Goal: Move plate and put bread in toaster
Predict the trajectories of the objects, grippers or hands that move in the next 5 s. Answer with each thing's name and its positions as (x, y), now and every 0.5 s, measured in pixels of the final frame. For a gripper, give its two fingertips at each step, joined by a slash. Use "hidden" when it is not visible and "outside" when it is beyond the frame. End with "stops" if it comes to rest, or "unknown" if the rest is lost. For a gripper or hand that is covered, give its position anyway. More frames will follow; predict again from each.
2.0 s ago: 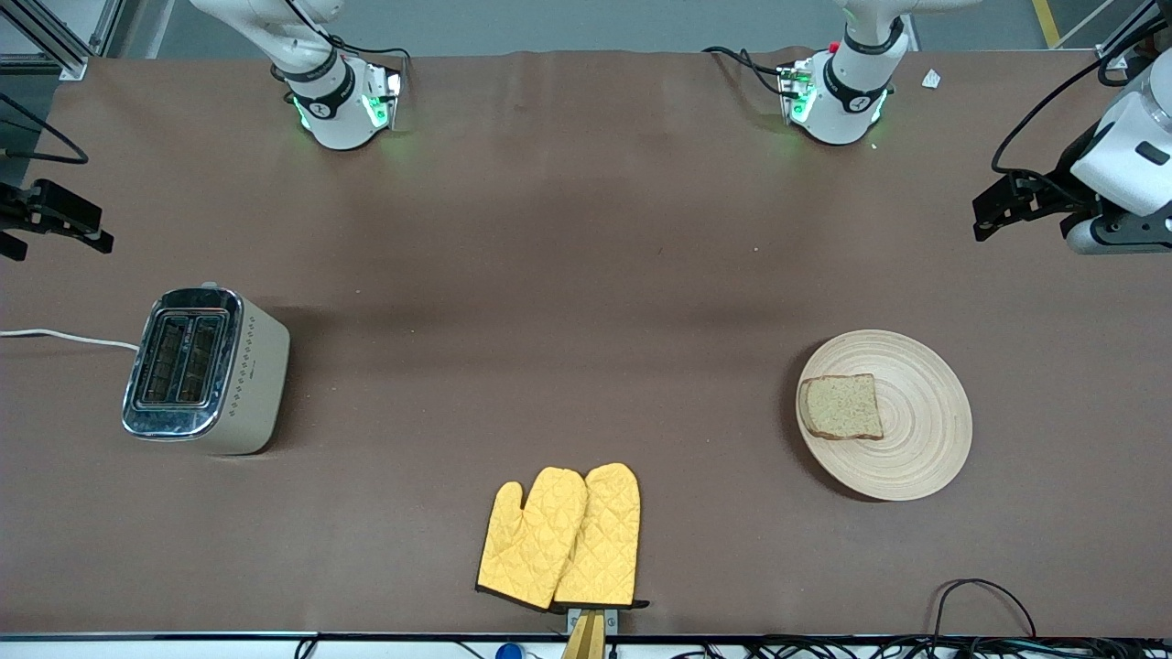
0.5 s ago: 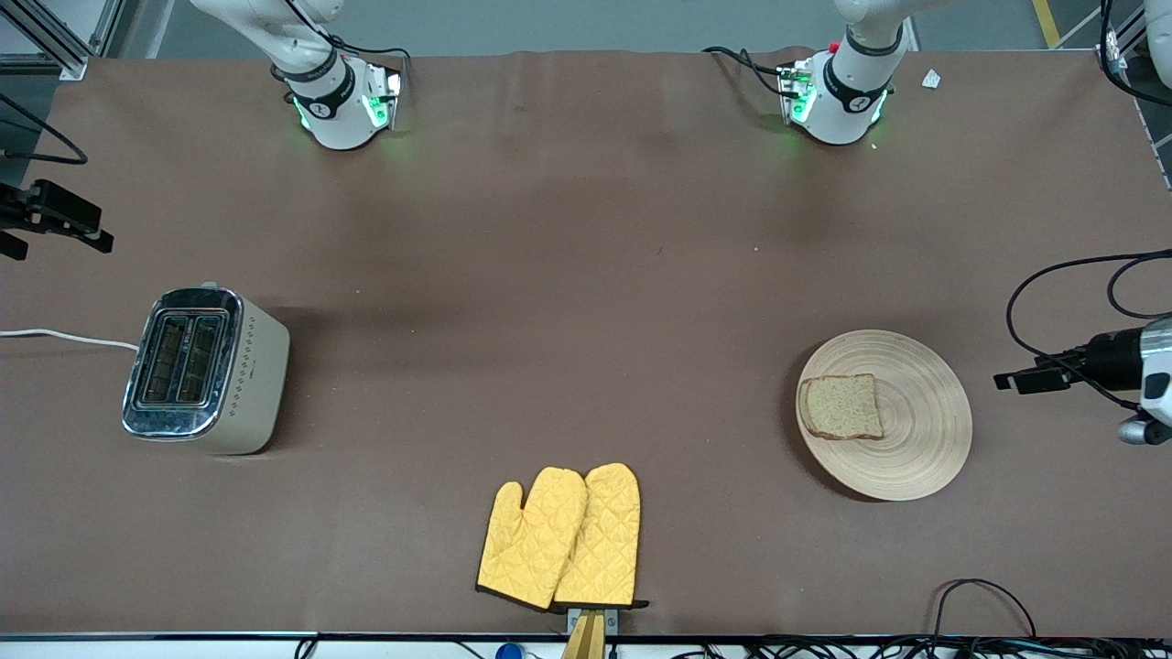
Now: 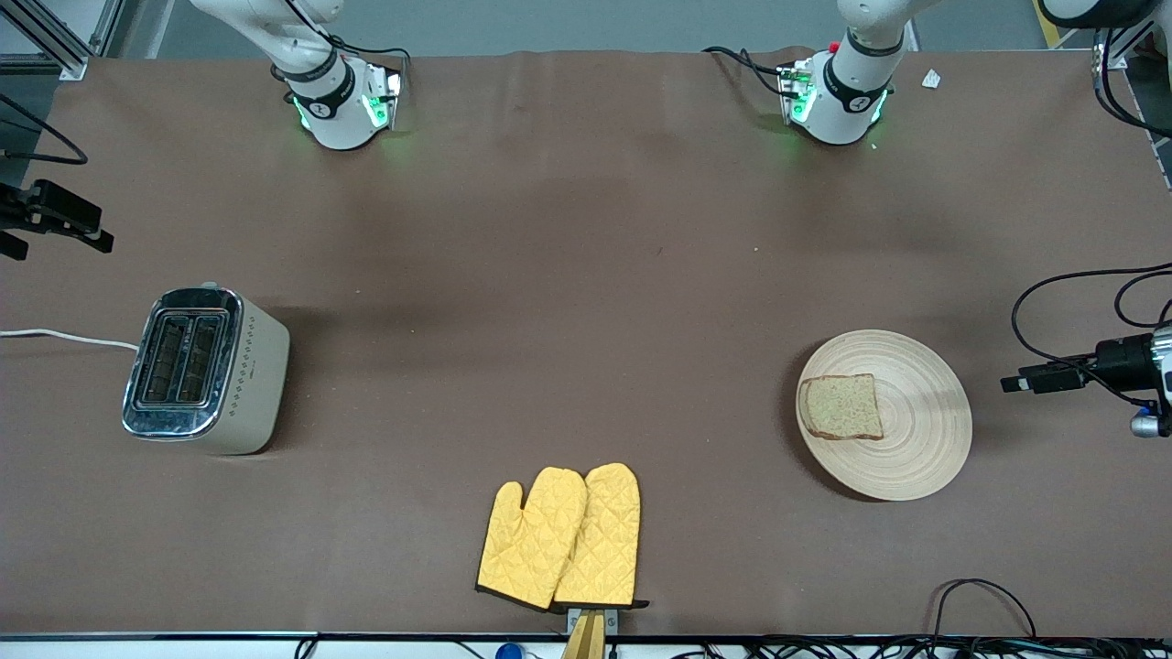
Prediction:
round wooden plate: (885, 414) (885, 414) (885, 414) (885, 414) (869, 415) (804, 414) (711, 420) (585, 405) (555, 369) (551, 359) (551, 359)
slice of bread: (842, 406) (842, 406) (842, 406) (842, 406) (827, 407) (759, 404) (665, 407) (545, 395) (518, 360) (515, 350) (515, 350)
robot's left gripper: (1006, 386)/(1023, 376) (978, 397)/(987, 390) (960, 399)/(966, 395) (951, 402)/(954, 400) (952, 402)/(953, 402) (898, 407)/(899, 407) (791, 419)/(792, 420) (662, 400)/(664, 401) (625, 365)/(627, 366) (632, 378)/(644, 381) (742, 449)/(757, 439)
robot's right gripper: (29, 252)/(108, 246) (31, 251)/(110, 244) (33, 251)/(112, 244) (36, 251)/(114, 244) (36, 251)/(114, 244) (36, 251)/(114, 244) (43, 250)/(119, 243) (42, 250)/(117, 244) (44, 251)/(120, 245) (49, 259)/(125, 251) (103, 281)/(172, 272)

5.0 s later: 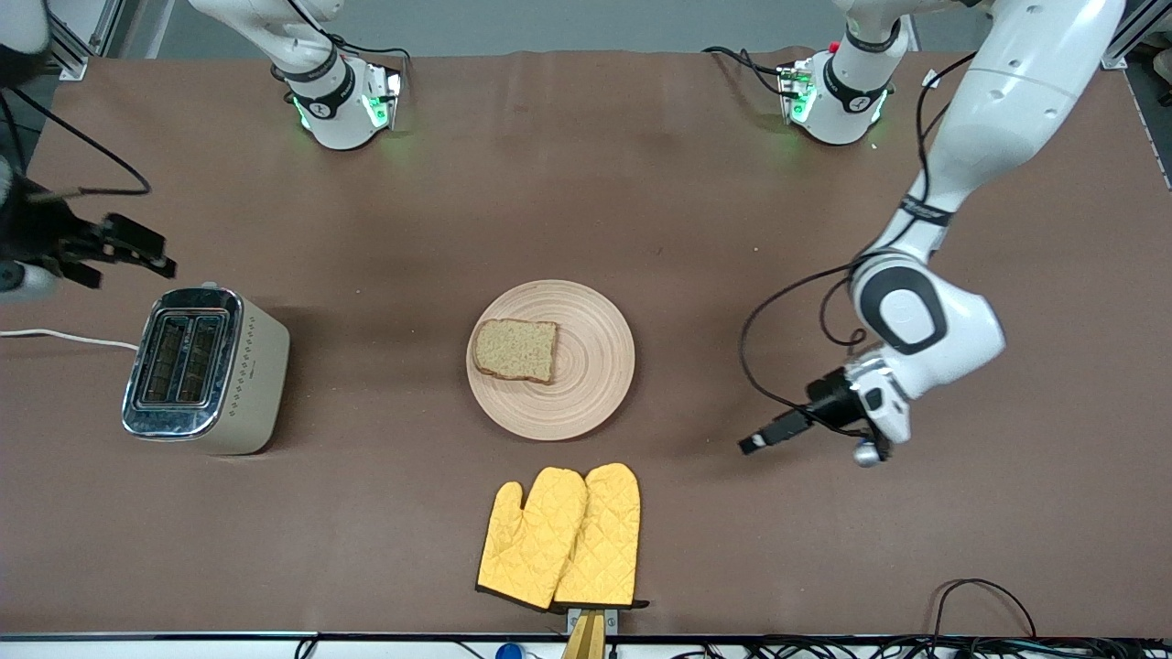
slice of bread: (515, 350) (515, 350) (515, 350) (515, 350) (515, 350) (516, 350) (518, 350) (504, 356) (464, 370) (323, 379) (205, 364)
robot's left gripper: (738, 448)/(753, 438) (873, 449)/(893, 432) (937, 381)/(980, 362) (979, 296)/(1050, 283) (1017, 204)/(1101, 200) (1019, 201)/(1104, 200) (1016, 209)/(1100, 210) (1019, 209)/(1103, 210) (1018, 214)/(1101, 214) (1031, 214)/(1114, 213) (1034, 215)/(1117, 214)
robot's right gripper: (99, 279)/(169, 270) (283, 336)/(341, 332) (393, 359)/(443, 361) (446, 342)/(492, 347) (455, 342)/(485, 345) (464, 337)/(490, 339) (471, 337)/(488, 338) (478, 340)/(480, 340) (434, 352)/(436, 352) (280, 359)/(283, 359) (152, 332)/(155, 332)

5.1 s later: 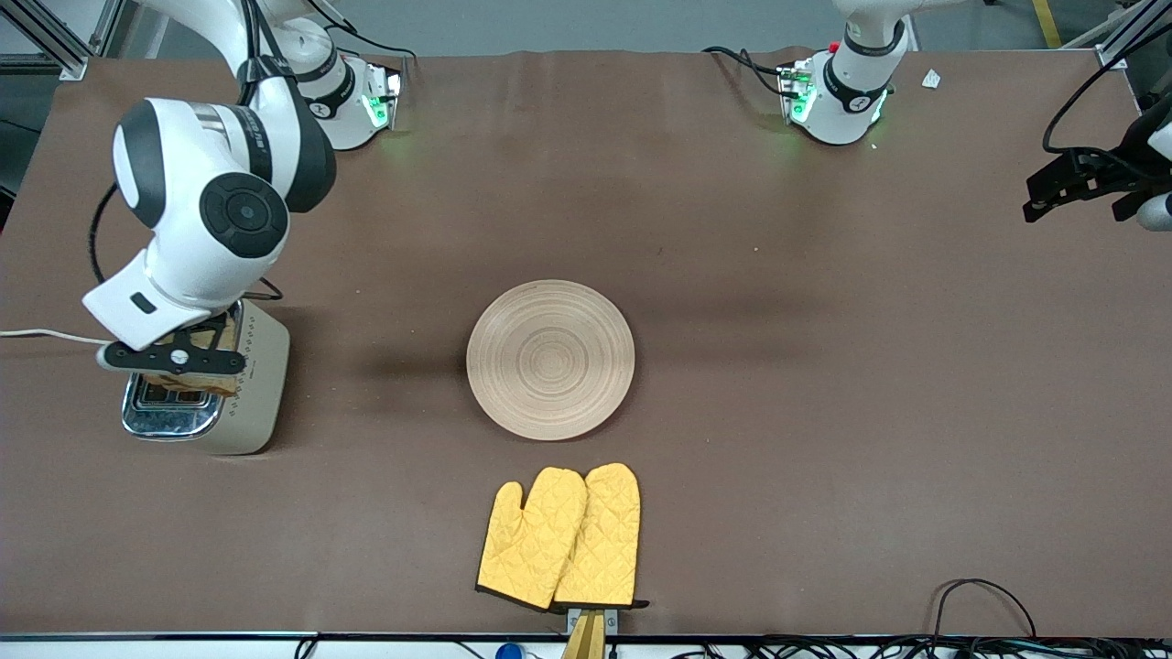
slice of bread: (192, 362) (102, 375) (148, 378) (172, 375) (168, 367) (165, 358) (169, 359) (180, 362) hidden hidden hidden
robot's right gripper: (143, 330)/(146, 331) (41, 341)/(46, 341) (152, 339)/(155, 340) (120, 321)/(123, 322) (104, 305)/(108, 306) (120, 303)/(123, 304) (134, 313)/(137, 314) (154, 324)/(157, 325) (173, 345)/(198, 352) (134, 299)/(213, 317) (151, 269)/(228, 285)

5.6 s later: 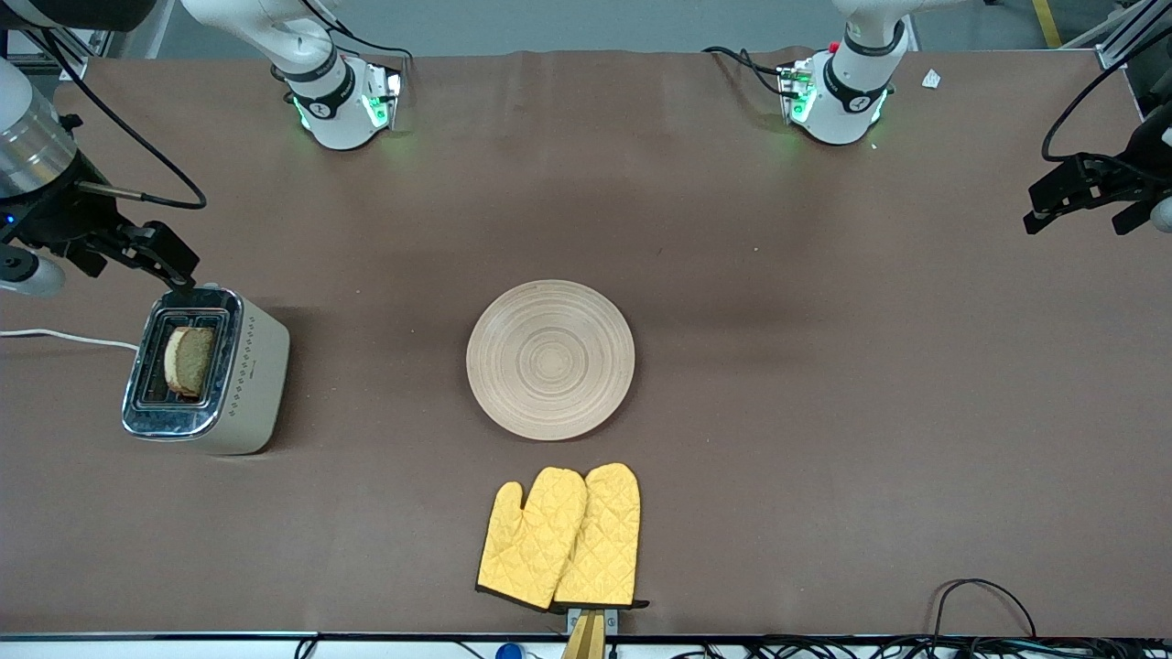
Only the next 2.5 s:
robot's left gripper: (1031, 227)/(1112, 227) (1035, 240)/(1116, 241) (1045, 242)/(1126, 242) (1051, 250)/(1131, 248) (1032, 250)/(1112, 249) (1010, 251)/(1090, 252)
robot's right gripper: (103, 271)/(185, 290) (76, 300)/(154, 323) (66, 301)/(144, 324) (74, 299)/(152, 320) (97, 286)/(179, 301) (112, 239)/(198, 250)

